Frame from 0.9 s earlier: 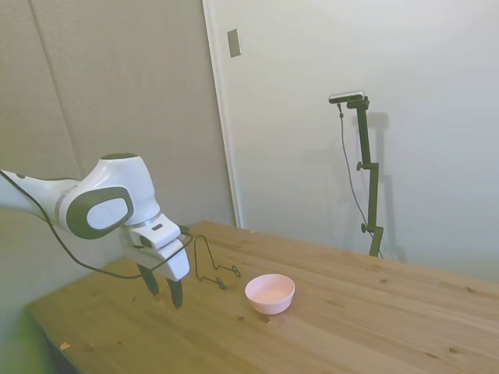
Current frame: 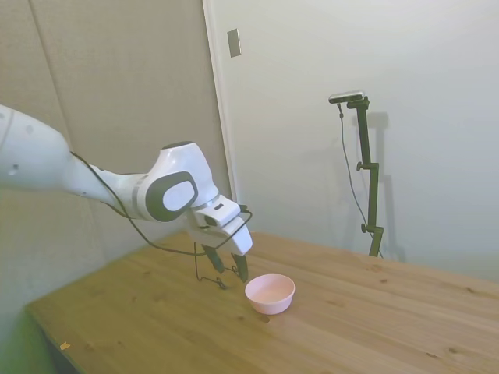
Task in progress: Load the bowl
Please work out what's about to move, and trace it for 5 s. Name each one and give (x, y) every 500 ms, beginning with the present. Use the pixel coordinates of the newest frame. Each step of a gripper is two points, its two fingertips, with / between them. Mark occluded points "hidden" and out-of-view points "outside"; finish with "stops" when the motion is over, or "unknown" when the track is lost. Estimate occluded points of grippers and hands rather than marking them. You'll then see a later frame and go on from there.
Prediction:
pink bowl: (270, 294) (270, 294) (270, 294) (271, 294) (271, 294) (256, 269) (243, 252) (226, 249) (216, 250) (215, 253) (215, 256)
robot gripper: (221, 273)/(244, 283) (242, 282)/(263, 293) (246, 287)/(263, 298) (251, 292)/(261, 299) (254, 291)/(258, 293) (239, 261)/(242, 263) (225, 243)/(229, 246) (209, 238)/(212, 241) (199, 237)/(202, 240) (198, 240)/(201, 243) (199, 242)/(202, 245)

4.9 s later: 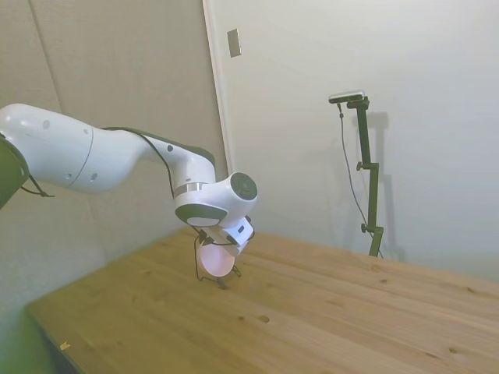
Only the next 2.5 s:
robot gripper: (200, 242)/(203, 245) (198, 241)/(201, 244) (199, 244)/(202, 247) (198, 244)/(204, 249) (197, 233)/(211, 245) (200, 230)/(220, 249)

